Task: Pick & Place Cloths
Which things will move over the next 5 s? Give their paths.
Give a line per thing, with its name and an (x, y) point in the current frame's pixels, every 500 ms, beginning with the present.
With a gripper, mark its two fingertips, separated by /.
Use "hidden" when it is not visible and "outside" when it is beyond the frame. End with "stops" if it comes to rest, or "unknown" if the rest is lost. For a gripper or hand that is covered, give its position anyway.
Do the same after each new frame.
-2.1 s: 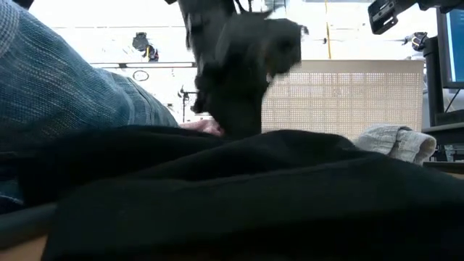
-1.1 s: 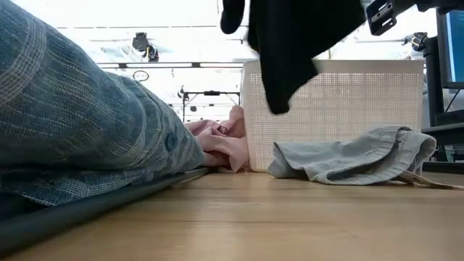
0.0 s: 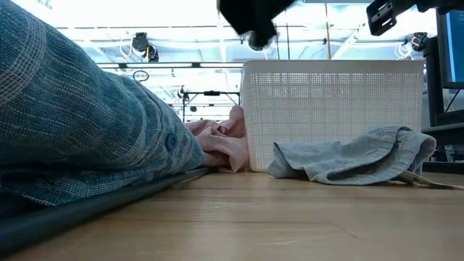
black cloth: (255, 10) (203, 3) (160, 18) (145, 45) (125, 76) (116, 88) hidden hidden hidden hidden hidden
robot's left gripper: outside outside outside (146, 5)/(146, 5) (123, 46)/(123, 46) (121, 64)/(121, 64) (126, 93)/(126, 93) (109, 108)/(109, 108) (97, 111)/(105, 114) (94, 103)/(112, 109) (127, 65)/(144, 60)

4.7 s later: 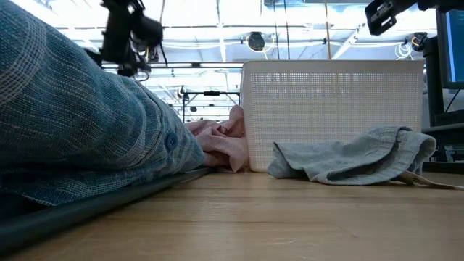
grey cloth: (358, 158) (358, 158) (358, 158) (358, 158) (358, 159) (358, 160) (352, 160) (346, 156) (354, 113) hidden hidden
robot's left gripper: (95, 89)/(114, 94) (148, 44)/(162, 33) (168, 19)/(178, 4) (168, 15)/outside (168, 14)/outside (168, 14)/outside (168, 14)/outside (168, 14)/outside (169, 12)/outside (170, 9)/outside outside
robot's right gripper: outside outside (429, 66)/(429, 66) (436, 100)/(408, 97) (423, 127)/(379, 115) (423, 143)/(381, 132) (404, 171)/(374, 156) (380, 158)/(378, 156) (363, 95)/(362, 95) outside outside

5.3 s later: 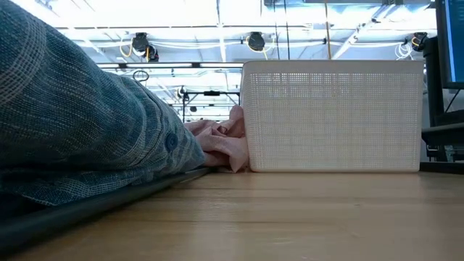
grey cloth: hidden hidden hidden hidden hidden hidden hidden (307, 15) (254, 35) (194, 37) (160, 48)
robot's left gripper: outside outside outside outside outside outside outside outside outside outside (170, 22)/(170, 22)

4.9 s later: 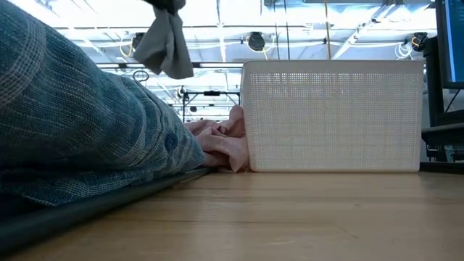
grey cloth: (165, 44) (139, 64) (139, 88) (147, 103) hidden hidden hidden hidden hidden hidden hidden
robot's left gripper: (174, 13)/(174, 13) (151, 47)/(151, 47) (142, 73)/(142, 73) (139, 94)/(139, 94) (136, 116)/(136, 116) (129, 118)/(133, 119) (127, 104)/(137, 103) (169, 55)/(180, 43) (180, 58)/(198, 41) (187, 88)/(196, 84) (192, 96)/(200, 100)

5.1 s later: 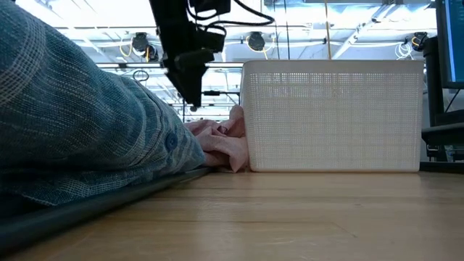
pink shirt: (218, 142) (218, 142) (219, 144) (219, 145) (219, 143) (206, 117) (190, 80) (187, 19) (212, 4) (243, 12) (274, 21)
robot's left gripper: (192, 103)/(200, 107) (197, 120)/(206, 124) (195, 145)/(204, 148) (191, 160)/(194, 161) (194, 158)/(195, 158) (199, 93)/(199, 93) (189, 27)/(189, 27) outside outside outside outside

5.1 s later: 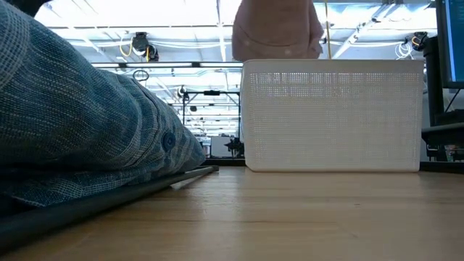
pink shirt: (278, 22) (293, 43) (305, 65) (302, 75) (303, 100) (304, 117) (304, 121) stops
robot's left gripper: outside outside (298, 2)/(298, 2) (290, 9)/(290, 9) (293, 60)/(293, 60) (294, 72)/(296, 70) (282, 40)/(289, 26) outside outside outside (90, 69)/(47, 56)

